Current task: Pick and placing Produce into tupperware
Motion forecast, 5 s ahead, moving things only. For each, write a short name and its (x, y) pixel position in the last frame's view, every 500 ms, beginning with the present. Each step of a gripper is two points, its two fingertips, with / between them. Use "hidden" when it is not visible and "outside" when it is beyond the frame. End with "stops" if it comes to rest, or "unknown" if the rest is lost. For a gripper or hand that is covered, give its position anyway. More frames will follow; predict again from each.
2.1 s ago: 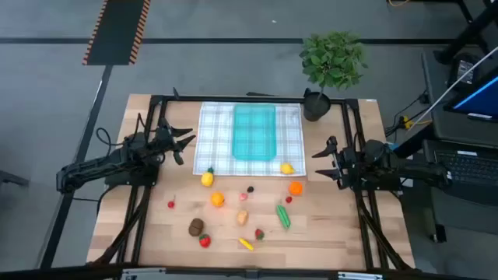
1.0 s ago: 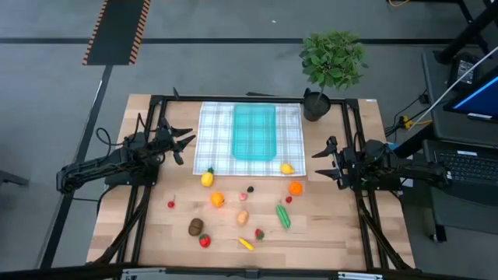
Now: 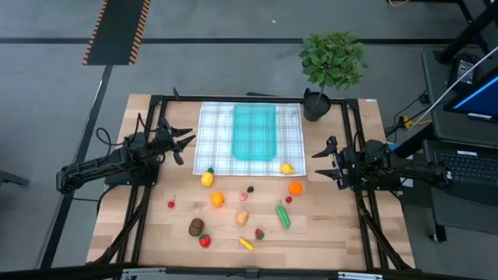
robot's left gripper: (193, 130)/(196, 136) (193, 130)/(196, 136) (193, 130)/(196, 136) (193, 130)/(196, 136) (196, 145)/(196, 151) (197, 144)/(197, 151) (204, 140)/(204, 146) (212, 140)/(212, 146) (212, 139)/(213, 146) (215, 147)/(215, 153) (214, 145)/(215, 151)
robot's right gripper: (316, 171)/(313, 157) (316, 171)/(313, 157) (316, 171)/(313, 157) (314, 163)/(313, 150) (312, 164)/(311, 150) (313, 160)/(312, 146) (305, 157)/(304, 143) (303, 157)/(303, 143) (298, 156)/(300, 143) (295, 169)/(296, 157) (293, 173)/(294, 161)

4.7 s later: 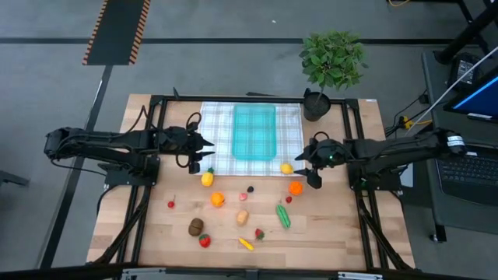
yellow lemon: (287, 169) (287, 169) (287, 169) (287, 169) (287, 169) (285, 169) (285, 170) (285, 168) (283, 158) (281, 146) (281, 142)
robot's right gripper: (294, 172)/(295, 160) (292, 171)/(294, 159) (289, 173)/(292, 161) (289, 175)/(290, 163) (286, 176)/(287, 165) (283, 178)/(284, 166) (283, 177)/(284, 167) (283, 176)/(284, 166) (276, 168)/(278, 159) (276, 151)/(278, 141) (276, 160)/(276, 149)

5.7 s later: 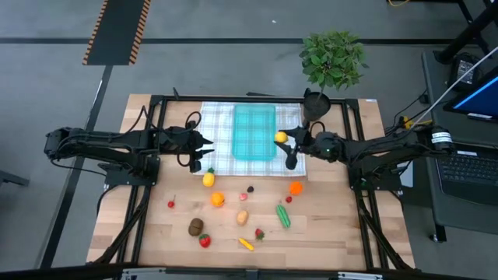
yellow lemon: (281, 137) (272, 124) (264, 111) (262, 113) (261, 118) (259, 120) (255, 125) (254, 128) stops
robot's right gripper: (274, 141)/(278, 131) (263, 133)/(267, 124) (257, 115)/(261, 106) (257, 120)/(258, 111) (261, 126)/(261, 117) (258, 127)/(258, 118) (255, 132)/(255, 124) (254, 136)/(254, 128) (254, 136)/(254, 128) (255, 136)/(255, 125) (253, 132)/(254, 122)

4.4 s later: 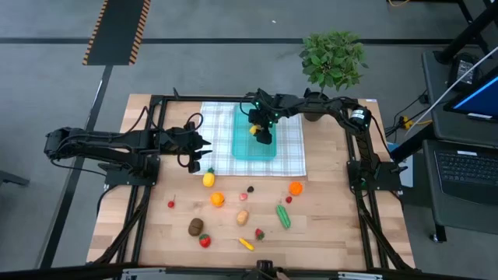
yellow lemon: (255, 130) (254, 129) (255, 129) (261, 125) (267, 121) (266, 120) (262, 119) (258, 119) (255, 119) (257, 120) (261, 123)
robot's left gripper: (211, 144)/(212, 150) (211, 144)/(212, 150) (211, 144)/(212, 150) (211, 143)/(212, 149) (213, 147)/(213, 154) (212, 159)/(211, 171) (204, 166)/(206, 178) (205, 174)/(209, 185) (191, 172)/(200, 180) (194, 172)/(203, 180) (202, 171)/(212, 177)
robot's right gripper: (255, 136)/(255, 126) (254, 135)/(255, 124) (252, 124)/(253, 113) (264, 133)/(265, 121) (272, 155)/(273, 142) (271, 159)/(272, 145) (281, 157)/(282, 143) stops

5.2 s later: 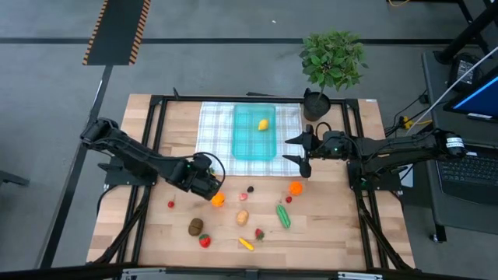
toy pineapple: (209, 178) hidden hidden hidden (209, 176) (210, 174) (211, 172) (211, 172) (214, 168) (215, 161) (222, 159)
robot's left gripper: (203, 171)/(212, 177) (206, 175)/(215, 181) (205, 175)/(215, 181) (204, 177)/(214, 182) (204, 179)/(213, 183) (206, 174)/(215, 179) (208, 174)/(214, 178) (208, 176)/(214, 179) (212, 170)/(217, 174) (214, 162)/(218, 169) (227, 163)/(229, 171)

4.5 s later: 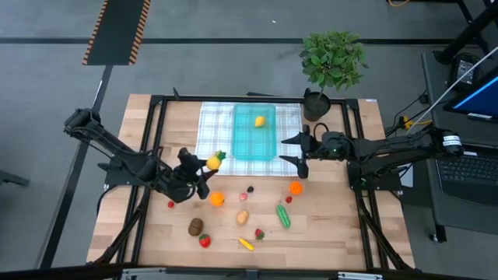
toy pineapple: (215, 161) (222, 159) (228, 156) (231, 150) (230, 142) (243, 132) (250, 129) (249, 130) (251, 133) (252, 137) (254, 137)
robot's left gripper: (214, 162)/(218, 169) (227, 163)/(229, 171) (232, 158)/(233, 166) (233, 151)/(233, 159) (231, 142)/(233, 149) (243, 133)/(245, 141) (249, 129)/(251, 136) (246, 131)/(247, 138) (247, 134)/(248, 140) (248, 138)/(250, 145) (249, 136)/(251, 144)
robot's right gripper: (279, 157)/(281, 143) (279, 159)/(279, 145) (291, 168)/(289, 153) (291, 169)/(289, 155) stops

